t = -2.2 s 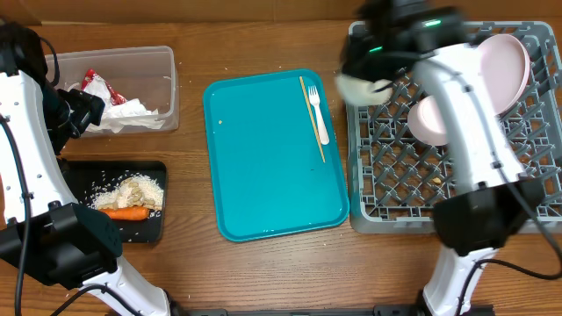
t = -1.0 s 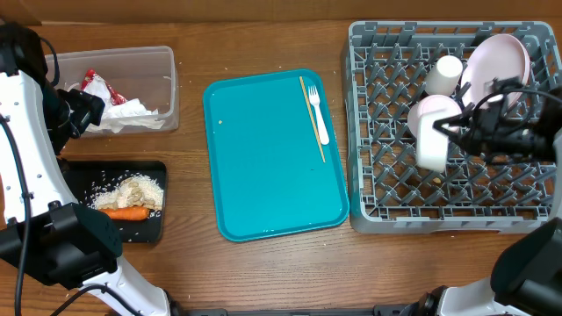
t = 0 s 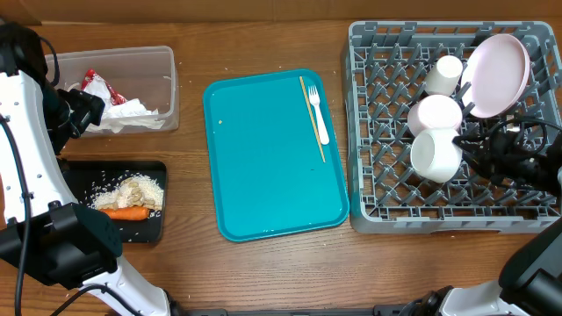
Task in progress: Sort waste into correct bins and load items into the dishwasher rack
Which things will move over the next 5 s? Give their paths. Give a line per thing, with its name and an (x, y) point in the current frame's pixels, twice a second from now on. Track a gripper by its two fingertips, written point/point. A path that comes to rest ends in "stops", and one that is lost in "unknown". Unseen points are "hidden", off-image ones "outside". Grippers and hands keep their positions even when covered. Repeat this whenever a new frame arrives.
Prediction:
white bowl: (436, 155) (441, 161) stops
robot's right gripper: (453, 141)/(454, 146) (497, 146)/(502, 153) (451, 149)/(452, 150) (452, 155)/(453, 156) (464, 151)/(465, 152) (461, 162)/(462, 162) (471, 169)/(472, 169) (419, 137)/(423, 140) (314, 105)/(352, 107) (290, 110)/(325, 103) (290, 123)/(322, 115)

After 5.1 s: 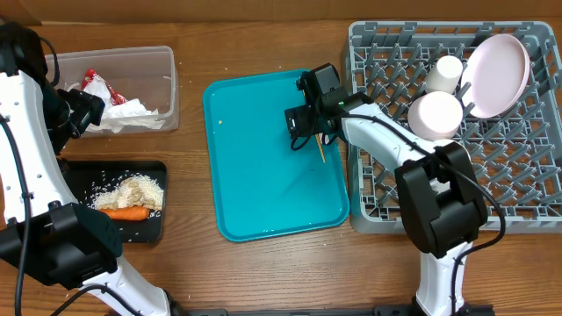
white plastic fork: (319, 115) (318, 117) hidden hidden (291, 130) (294, 132) (297, 133) (323, 119) (384, 84) (394, 87) (370, 114)
wooden chopstick: (312, 119) (309, 120) (278, 121) (267, 124) stops
robot's right gripper: (290, 123)/(322, 115) (291, 130)/(322, 123) (276, 145)/(294, 139) (284, 142)/(294, 139) (286, 140)/(297, 138) (288, 125)/(300, 123) (293, 125)/(297, 124) (301, 127)/(303, 127) (392, 66)/(394, 66) (385, 70)/(392, 71) (376, 78)/(391, 81)

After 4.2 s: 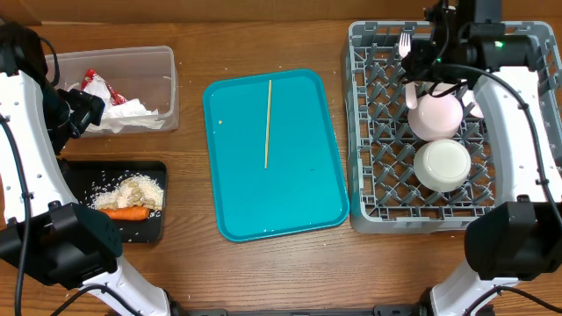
white plastic fork: (408, 70) (385, 98) (361, 126) stops
wooden chopstick: (268, 124) (268, 124) (268, 124) (268, 124) (268, 124) (279, 124) (303, 97) (349, 62) (368, 77) hidden hidden
robot's right gripper: (403, 64)/(406, 64) (380, 75)/(395, 76) (354, 82)/(370, 84) (267, 102)/(292, 99) (263, 133)/(281, 132) (283, 133)/(284, 133) (288, 137)/(288, 137) (382, 66)/(382, 66) (367, 87)/(376, 87) (375, 99)/(390, 102) (383, 160)/(401, 163)

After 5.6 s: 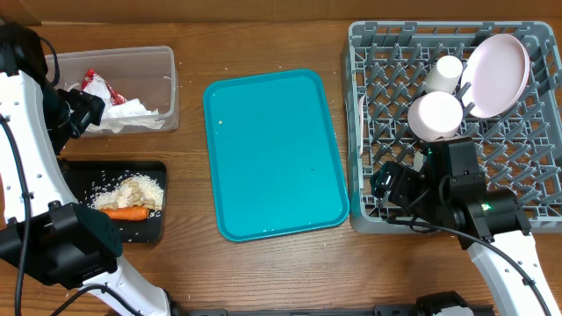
robot's left gripper: (70, 166)/(98, 125) (69, 166)/(98, 125) (70, 166)/(98, 125) (70, 166)/(98, 125) (70, 166)/(98, 125) (70, 166)/(98, 125) (70, 166)/(98, 125) (65, 158)/(98, 110) (81, 153)/(119, 108) (129, 166)/(166, 140) (151, 193)/(190, 183)
robot's right gripper: (372, 180)/(411, 198) (365, 171)/(401, 186) (371, 180)/(405, 171) (398, 178)/(437, 177) (408, 175)/(448, 178) stops

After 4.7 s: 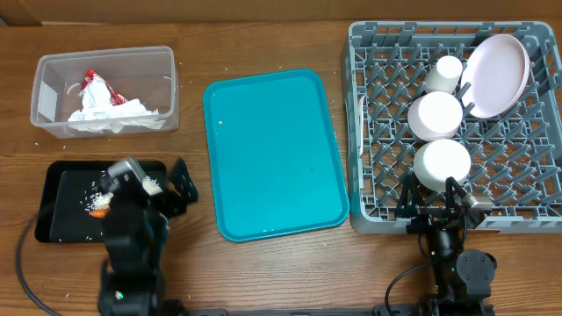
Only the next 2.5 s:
robot's left gripper: (141, 178)/(180, 162) (149, 195)/(189, 185) (143, 190)/(185, 182) stops

